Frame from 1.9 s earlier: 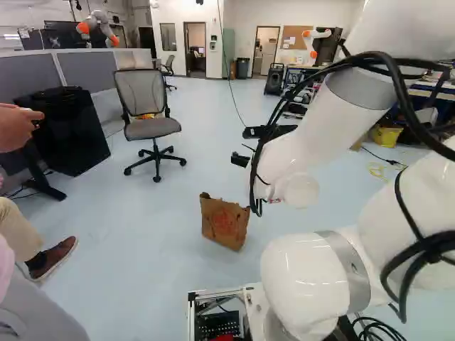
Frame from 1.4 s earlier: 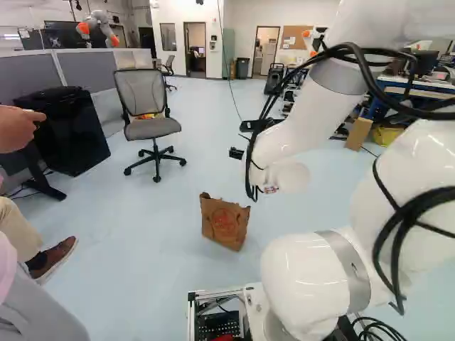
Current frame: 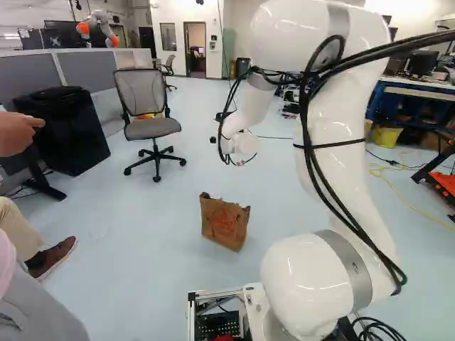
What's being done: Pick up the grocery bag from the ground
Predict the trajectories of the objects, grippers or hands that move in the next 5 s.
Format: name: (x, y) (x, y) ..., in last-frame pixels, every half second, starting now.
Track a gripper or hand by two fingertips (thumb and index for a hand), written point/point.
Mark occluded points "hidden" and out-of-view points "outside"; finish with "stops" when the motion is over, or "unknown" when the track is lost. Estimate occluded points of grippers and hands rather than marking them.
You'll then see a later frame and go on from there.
hand on the left: (31, 117)/(45, 123) (32, 118)/(47, 123) (36, 118)/(51, 124) (39, 117)/(53, 123) (40, 115)/(53, 121) (41, 114)/(54, 120) (41, 114)/(55, 119) (40, 115)/(53, 121) (38, 117)/(52, 124) (38, 115)/(54, 126) (38, 113)/(56, 127)
robot's right gripper: (213, 140)/(236, 138) (210, 151)/(231, 149) (211, 167)/(231, 165) (212, 180)/(232, 178) (214, 197)/(233, 191) (217, 215)/(231, 202) (217, 217)/(231, 204) (217, 216)/(230, 203) (219, 214)/(227, 206) (223, 210)/(223, 210) (223, 208)/(223, 207)

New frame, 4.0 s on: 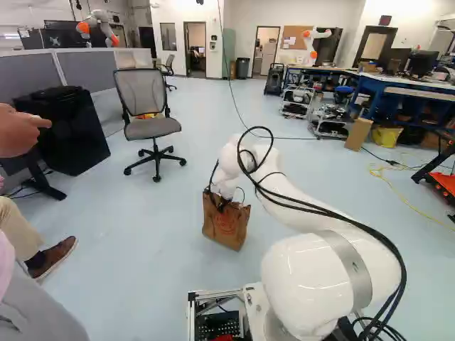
brown paper grocery bag: (226, 221) (226, 218) (227, 215) (227, 210) (228, 202) (228, 195) (229, 186) (230, 177) (230, 170) (231, 167) (234, 165)
hand on the left: (38, 117)/(52, 124) (38, 115)/(54, 126) (38, 113)/(56, 127) (38, 111)/(57, 128) (35, 110)/(56, 128) (34, 110)/(56, 127) (34, 109)/(57, 126) (32, 107)/(58, 124) (26, 105)/(56, 121) (19, 104)/(49, 120) (16, 120)/(40, 127)
middle hand (passer-by's left): outside outside outside outside outside outside (394, 107)/(385, 111) (358, 82)/(354, 88) outside outside outside
robot's right gripper: (219, 214)/(227, 206) (223, 210)/(223, 210) (223, 208)/(223, 207) (223, 201)/(224, 200) (223, 193)/(224, 193) (224, 185)/(224, 185) (224, 177)/(225, 176) (224, 167)/(225, 167) (225, 159)/(225, 158) (226, 158)/(226, 157) (228, 155)/(229, 155)

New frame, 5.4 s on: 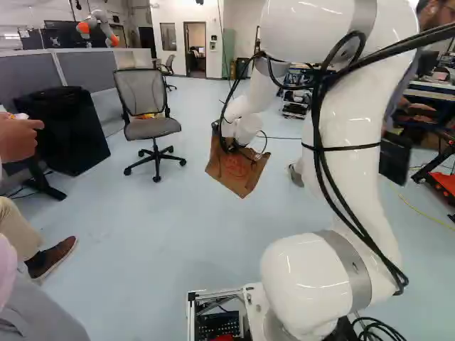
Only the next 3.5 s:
brown paper grocery bag: (237, 162) (242, 159) (246, 156) stops
hand on the left: (11, 114)/(44, 125) (21, 115)/(49, 122) (55, 113)/(87, 131) (86, 118)/(113, 131) (119, 139)/(132, 155) (129, 142)/(139, 158) (133, 138)/(142, 155) (137, 135)/(146, 151)
robot's right gripper: (232, 153)/(233, 152) (237, 150)/(238, 150) (243, 150)/(243, 149) (246, 151)/(247, 151) stops

